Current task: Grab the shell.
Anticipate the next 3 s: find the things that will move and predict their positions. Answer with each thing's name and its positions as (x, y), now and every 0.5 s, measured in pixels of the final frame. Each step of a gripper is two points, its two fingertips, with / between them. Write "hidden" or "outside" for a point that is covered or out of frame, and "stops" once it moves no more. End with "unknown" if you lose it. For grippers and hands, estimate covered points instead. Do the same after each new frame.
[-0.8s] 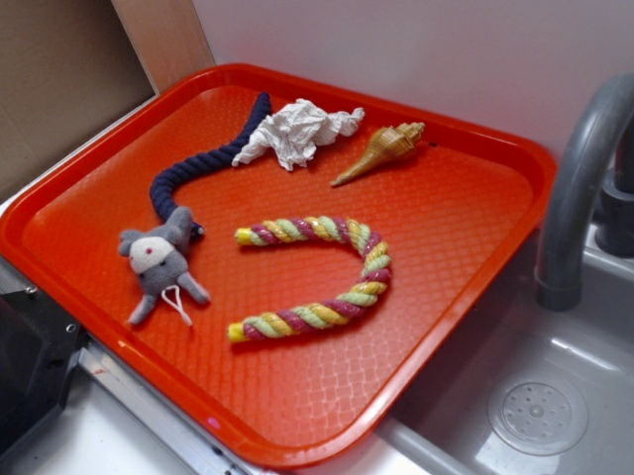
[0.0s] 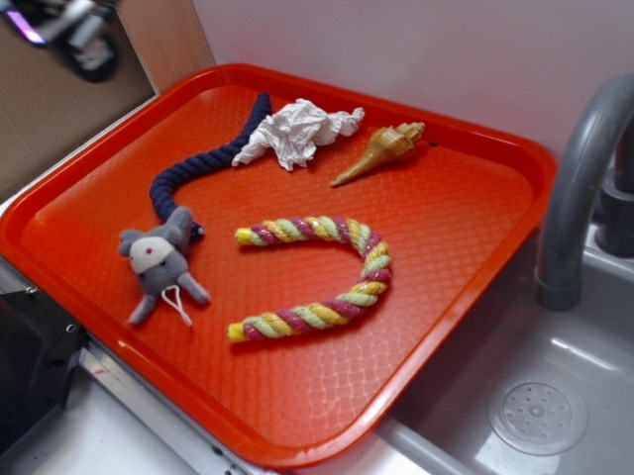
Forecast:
tan spiral shell: (384, 148) (384, 148) (384, 148) (384, 148) (380, 146) (374, 143) (369, 140)
robot's right gripper: (68, 17)/(116, 38) (239, 78)/(286, 105) (332, 106)/(380, 135) (366, 139)/(411, 174) (386, 137)/(431, 171) (398, 135)/(426, 155) (359, 125)/(386, 147)

